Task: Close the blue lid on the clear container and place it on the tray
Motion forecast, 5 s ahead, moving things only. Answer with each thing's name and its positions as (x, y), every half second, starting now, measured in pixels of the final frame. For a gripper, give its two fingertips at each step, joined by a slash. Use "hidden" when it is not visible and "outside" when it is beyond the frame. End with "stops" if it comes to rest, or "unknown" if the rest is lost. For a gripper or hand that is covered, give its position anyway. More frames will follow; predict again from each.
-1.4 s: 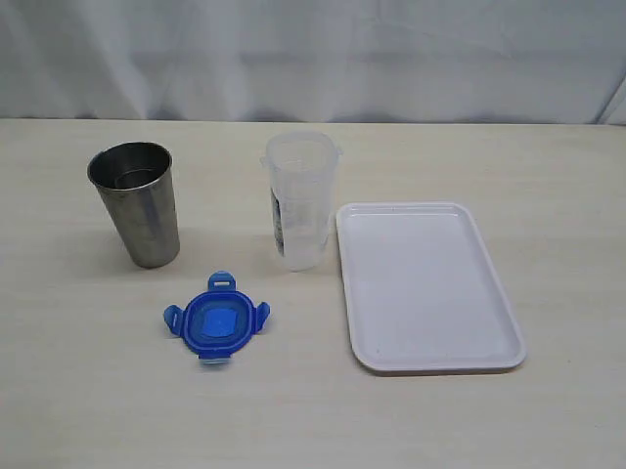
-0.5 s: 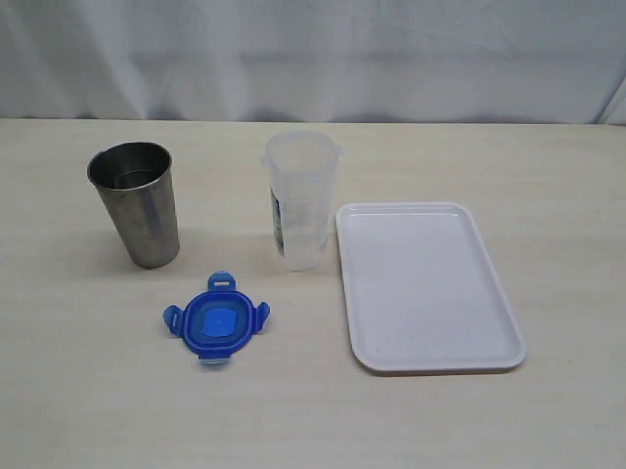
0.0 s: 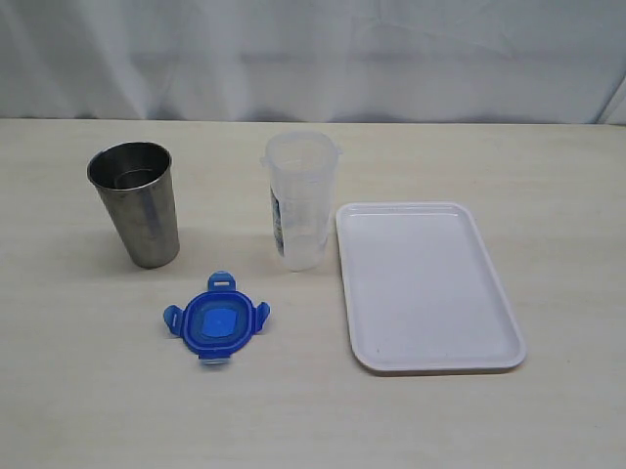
robot's left gripper: outside outside (14, 188)/(106, 215) (83, 220)/(156, 249) (106, 198)/(174, 224) (115, 178)/(181, 206) (116, 171)/(182, 197) (125, 167)/(189, 197) (125, 168)/(189, 197) (124, 167)/(189, 196) (135, 172)/(185, 195)

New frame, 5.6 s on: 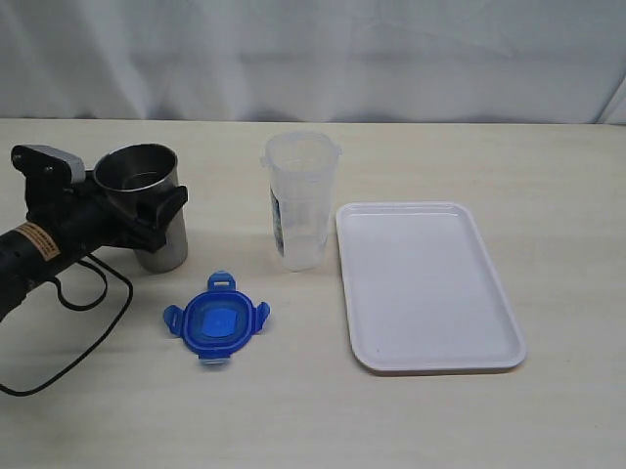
steel cup: (144, 205) (142, 182) (176, 135) (208, 97) (230, 96) (244, 89) (259, 98) (258, 99) (256, 96) stops
robot's left gripper: (137, 173)/(186, 193) (134, 149)/(185, 170) (152, 80)/(204, 110) (211, 52)/(261, 89) (233, 57)/(278, 104) (247, 52)/(284, 114) (260, 60)/(290, 129) (259, 61)/(284, 133) (257, 57)/(280, 130) (258, 56)/(279, 130) (254, 51)/(276, 125)

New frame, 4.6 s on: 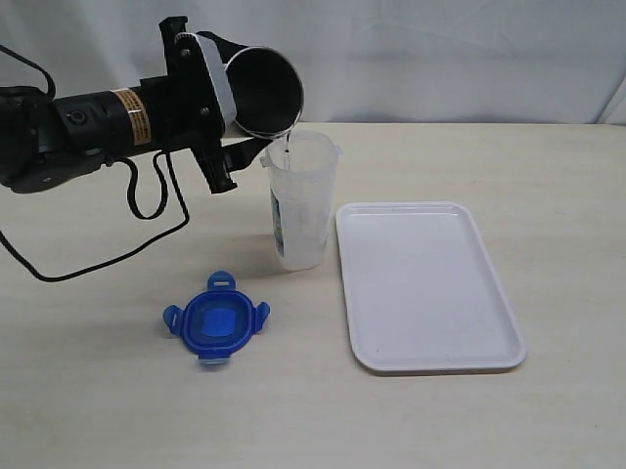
steel cup: (256, 94) (255, 91) (254, 89) (253, 88) (253, 88) (251, 90) (220, 94) (170, 99) (182, 91) (202, 100) (209, 104)
robot's left gripper: (258, 56)/(278, 130) (255, 51)/(275, 125) (255, 50)/(274, 124) (256, 49)/(273, 124) (255, 48)/(273, 123) (252, 52)/(272, 125) (224, 55)/(271, 106) (160, 68)/(213, 84) (167, 61)/(217, 73) (188, 66)/(234, 79) (195, 77)/(240, 89)

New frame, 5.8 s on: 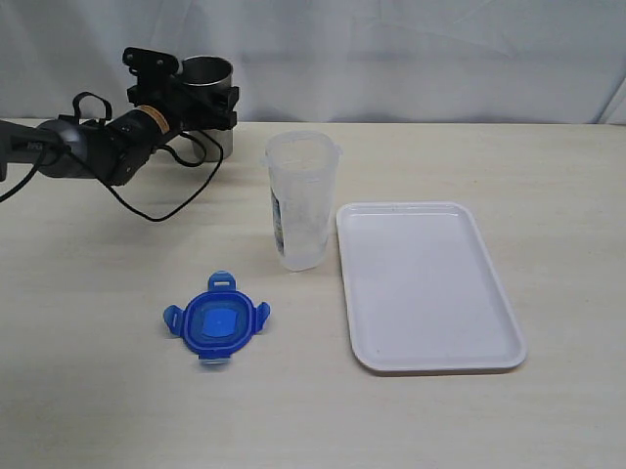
robot's left gripper: (193, 79)/(238, 91) (195, 81)/(240, 92) (195, 94)/(247, 112) (197, 99)/(252, 119) (196, 103)/(251, 120) (191, 112)/(247, 127) (155, 131)/(214, 143) (127, 142)/(193, 157) (16, 114)/(109, 130) outside/(39, 176) outside/(35, 219)

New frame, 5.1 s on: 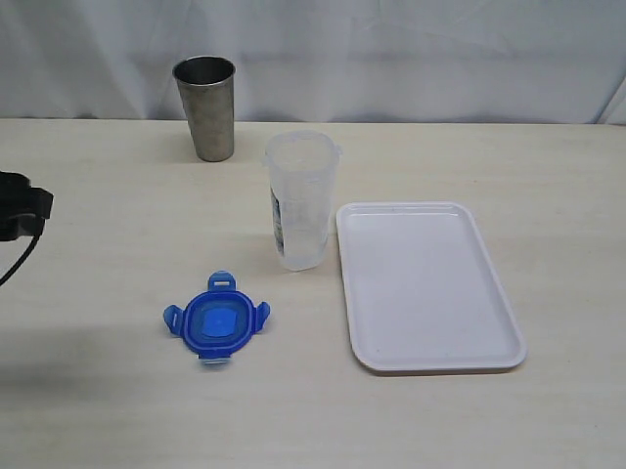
robot's left gripper: outside/(43, 222) outside/(56, 247) outside/(58, 242) outside/(60, 237) (0, 216)/(64, 221) (3, 219)/(66, 223) (57, 196)/(114, 193) (126, 281)/(162, 285) (140, 320)/(180, 322) (163, 313)/(199, 313) (153, 317)/(191, 317)

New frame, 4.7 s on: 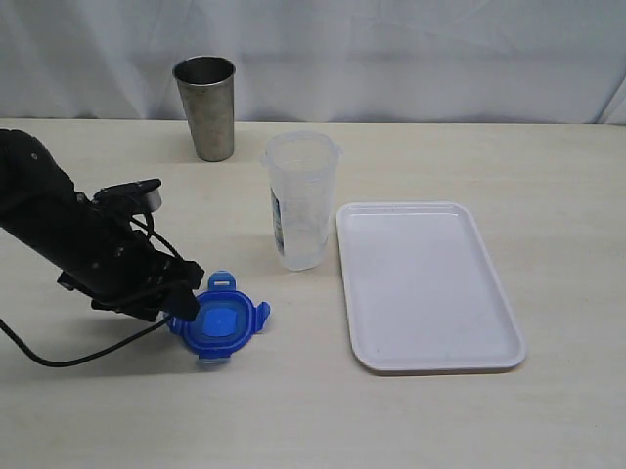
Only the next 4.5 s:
blue lid: (217, 320) (217, 320) (217, 320) (217, 320) (217, 320) (218, 321) (218, 327) (211, 317) (195, 271) (186, 145)
robot's left gripper: (161, 311)/(198, 312) (161, 315)/(198, 314) (158, 317)/(189, 316) (162, 320)/(185, 319) (170, 317)/(193, 315) (171, 318)/(194, 316) (179, 321)/(183, 320) (181, 320)/(184, 320) (174, 249)/(176, 250) (159, 130)/(162, 132)

